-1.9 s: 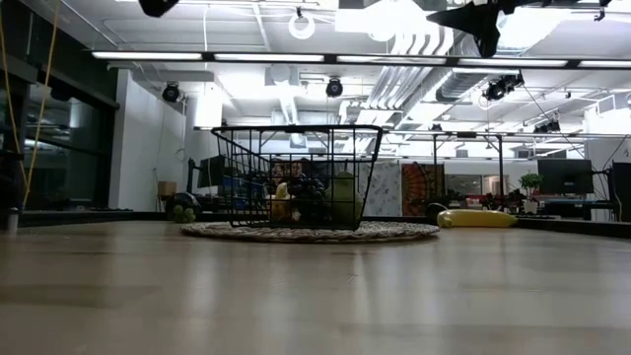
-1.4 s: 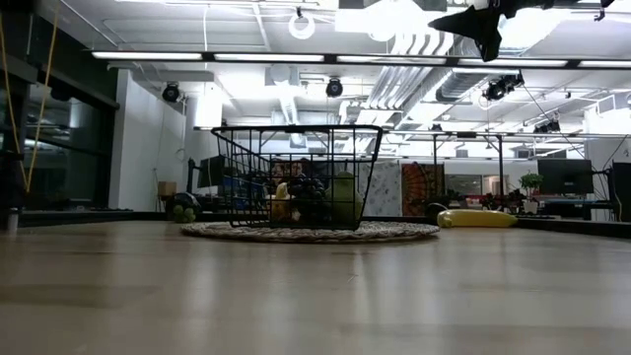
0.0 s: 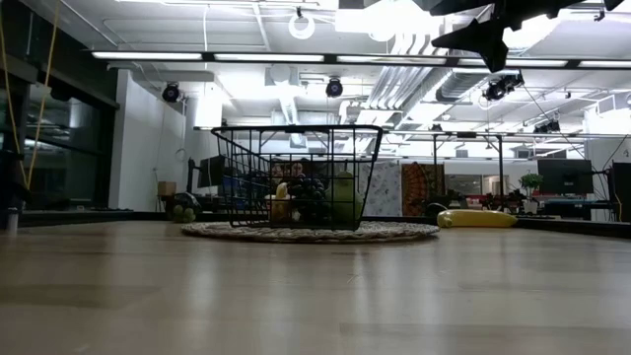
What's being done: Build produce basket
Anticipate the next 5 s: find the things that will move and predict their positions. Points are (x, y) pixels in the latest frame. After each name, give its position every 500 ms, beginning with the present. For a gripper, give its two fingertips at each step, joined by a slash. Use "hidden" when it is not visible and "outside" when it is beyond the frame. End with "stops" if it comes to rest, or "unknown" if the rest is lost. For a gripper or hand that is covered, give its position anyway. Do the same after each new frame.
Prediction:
red bell pepper: hidden hidden hidden hidden (61, 24) hidden (297, 37) (300, 107) (294, 174) (287, 202) (294, 204)
robot's left gripper: outside outside outside outside outside outside (296, 25)/outside (283, 120)/(298, 108) (289, 164)/(303, 157) (271, 156)/(290, 144) (284, 26)/outside

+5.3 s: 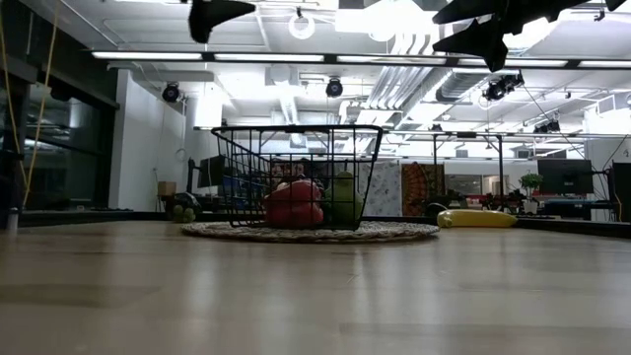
robot's left gripper: (255, 7)/outside (236, 6)/outside (236, 6)/outside outside outside outside outside stops
robot's right gripper: (432, 23)/(433, 46) (432, 24)/(432, 46) (432, 24)/(432, 46) (432, 24)/(432, 45) (432, 24)/(432, 45) (463, 25)/(466, 60) outside outside outside outside outside

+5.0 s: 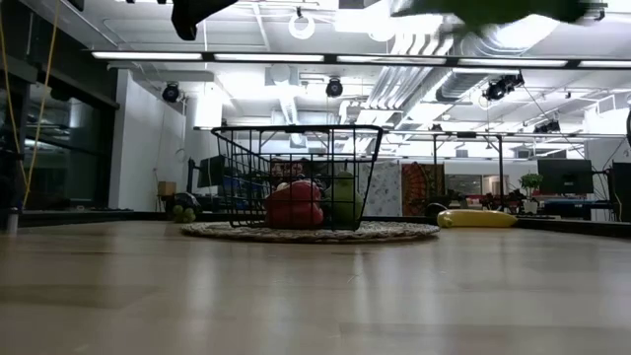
green leafy lettuce: (490, 3) (368, 12) (359, 89) (355, 137) (349, 166) (346, 183) stops
yellow banana: (476, 219) (476, 219) (476, 219) (476, 219) (476, 219) (476, 219) (476, 219) (476, 219) (476, 219) (476, 219) (464, 211)
robot's left gripper: outside outside outside outside outside (237, 1)/outside (236, 6)/outside (236, 7)/outside (236, 6)/outside (236, 12)/outside (236, 15)/outside
robot's right gripper: outside (374, 10)/(374, 10) (353, 130)/(353, 130) (353, 136)/(357, 139) (350, 128)/(369, 140) (387, 34)/(401, 55) outside/(423, 29) (439, 107)/(461, 121) (437, 189)/(461, 197) (440, 207)/(464, 209) (438, 213)/(461, 218)

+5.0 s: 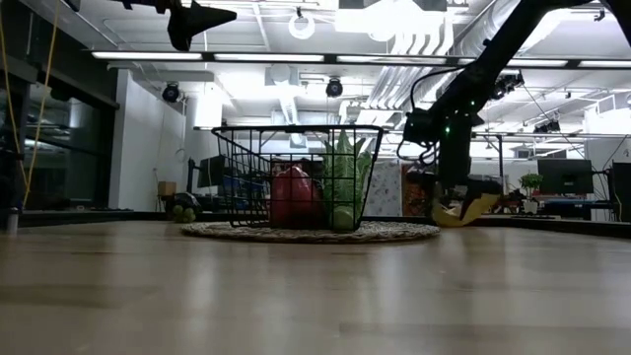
yellow banana: (464, 211) (475, 219) (429, 105) (383, 48) (337, 78) (304, 119) (283, 162) (277, 206) stops
robot's right gripper: (438, 213)/(461, 218) (440, 223)/(459, 226) (408, 130)/(414, 132) (401, 0)/(401, 12) (347, 40)/(350, 49) (272, 127)/(279, 133) (265, 148)/(273, 154) (258, 131)/(281, 152) (353, 26)/(366, 46) outside/(406, 15) outside/(405, 2)

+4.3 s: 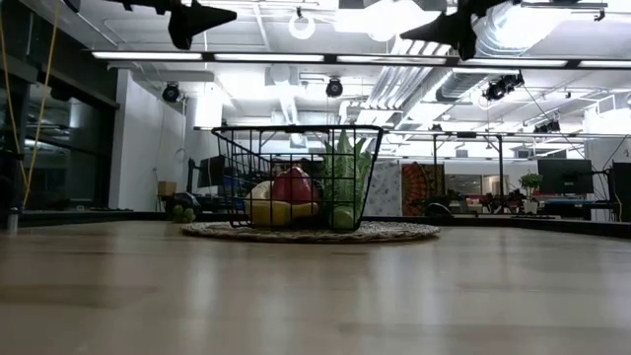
dark eggplant with green cap: (183, 208) (183, 208) (183, 208) (183, 208) (183, 208) (185, 208) (189, 208) (196, 207) (199, 200) (193, 205) (225, 123)
robot's left gripper: (236, 15)/outside (236, 13)/outside (220, 61)/(236, 34) (169, 168)/(200, 165) (166, 196)/(198, 194) (169, 202)/(201, 198) (175, 209)/(206, 210) (184, 211)/(210, 211) (183, 202)/(208, 204) (182, 206)/(200, 209) (213, 143)/(230, 141)
robot's right gripper: (392, 0)/(399, 35) outside/(405, 2) outside/(406, 5) outside/(406, 9) outside/(407, 15) outside/(407, 19) outside/(407, 20) outside/(407, 21) outside/(408, 24) outside/(408, 25) outside/(408, 29)

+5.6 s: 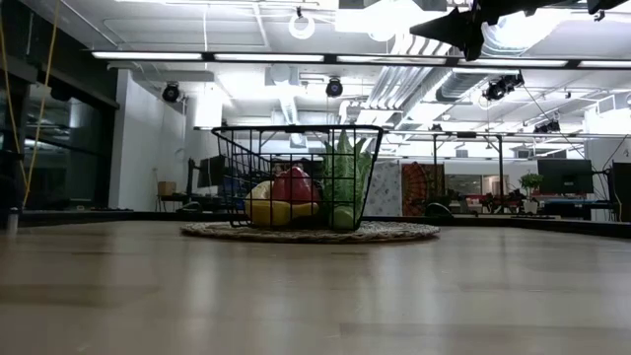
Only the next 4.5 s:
dark eggplant with green cap: hidden hidden (264, 2) (264, 2) (270, 1) (279, 0) (279, 3) (279, 6) (287, 26) (308, 73)
robot's left gripper: outside outside (262, 8)/outside (264, 11)/outside (271, 12)/outside (282, 8)/outside (282, 6)/outside (282, 4)/outside (279, 17)/(277, 1) (304, 66)/(311, 54)

